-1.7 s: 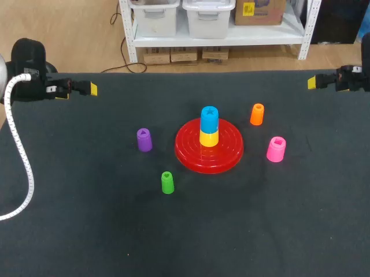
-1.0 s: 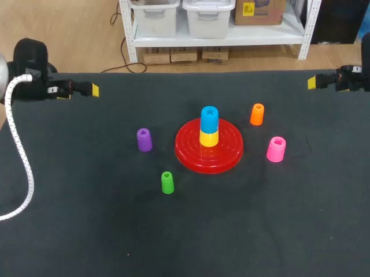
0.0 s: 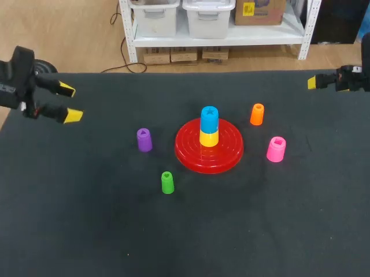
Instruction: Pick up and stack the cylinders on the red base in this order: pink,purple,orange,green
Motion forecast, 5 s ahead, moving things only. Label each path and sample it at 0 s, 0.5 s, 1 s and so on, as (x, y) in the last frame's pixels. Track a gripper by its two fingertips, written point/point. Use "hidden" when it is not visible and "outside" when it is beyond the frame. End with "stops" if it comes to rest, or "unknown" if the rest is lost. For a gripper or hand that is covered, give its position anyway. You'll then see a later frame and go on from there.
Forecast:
left gripper: (82, 116)/(75, 93) (85, 129)/(82, 101) (85, 134)/(85, 104) stops
right gripper: (308, 84)/(336, 87) (308, 84)/(336, 87) (308, 84)/(336, 87) (302, 85)/(331, 84) (290, 109)/(316, 104) (278, 136)/(295, 128) (272, 147)/(289, 131) (268, 152)/(288, 131) (266, 156)/(289, 134) (265, 157)/(288, 137) (266, 151)/(283, 137)

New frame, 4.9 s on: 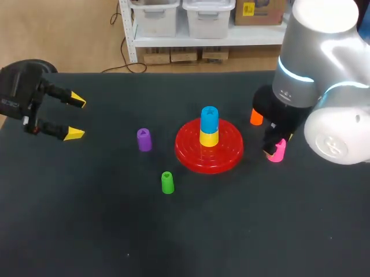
pink cylinder: (276, 149) (265, 134) (254, 119) (243, 103) (232, 104) (220, 105) (214, 105) (213, 105) stops
right gripper: (268, 154)/(285, 140) (259, 139)/(273, 125) (250, 123)/(262, 109) (241, 108)/(250, 94) (230, 109)/(237, 95) (218, 109)/(224, 95) (213, 110)/(217, 96) (211, 110)/(215, 96) stops

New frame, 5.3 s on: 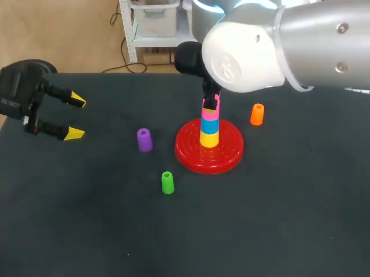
right gripper: (209, 113)/(212, 98) (208, 111)/(214, 93) (198, 108)/(205, 84) (187, 104)/(195, 75) (183, 98)/(189, 67) (167, 105)/(167, 72) (147, 125)/(143, 96) (147, 139)/(142, 112) (147, 148)/(143, 123) (147, 151)/(144, 127) (146, 150)/(143, 127)

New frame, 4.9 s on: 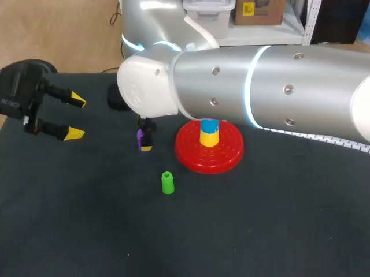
purple cylinder: (145, 140) (145, 142) (144, 142) (147, 114) (172, 81) (194, 82) (208, 89) (210, 90) stops
right gripper: (146, 151)/(143, 126) (146, 147)/(144, 131) (145, 145)/(143, 134) (148, 115)/(145, 104) (173, 80)/(170, 69) (195, 82)/(194, 71) (209, 90)/(208, 78) (211, 91)/(211, 80) stops

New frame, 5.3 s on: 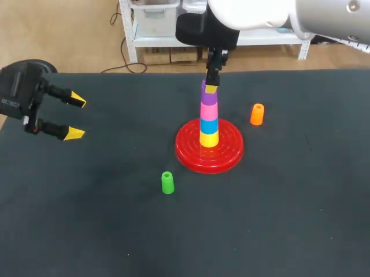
right gripper: (210, 93)/(210, 82) (211, 92)/(211, 81) (211, 92)/(210, 80) (208, 87)/(209, 69) (214, 83)/(217, 59) (250, 90)/(255, 66) (257, 105)/(262, 85) (259, 111)/(264, 91) (259, 119)/(262, 99) (258, 119)/(261, 100) (257, 117)/(258, 106)

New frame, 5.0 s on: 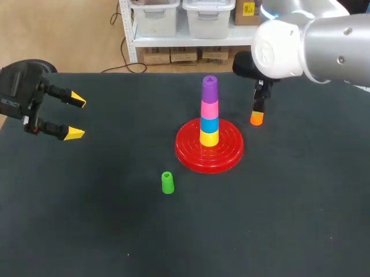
orange cylinder: (257, 114) (257, 109) (257, 104) (243, 74) (227, 60) (213, 63) (210, 71) (211, 72) stops
right gripper: (257, 117)/(258, 106) (256, 110)/(258, 101) (256, 103)/(257, 95) (242, 72)/(243, 64) (226, 57)/(226, 49) (213, 60)/(211, 52) (211, 68)/(207, 60) (212, 69)/(208, 61) (212, 70)/(208, 62) stops

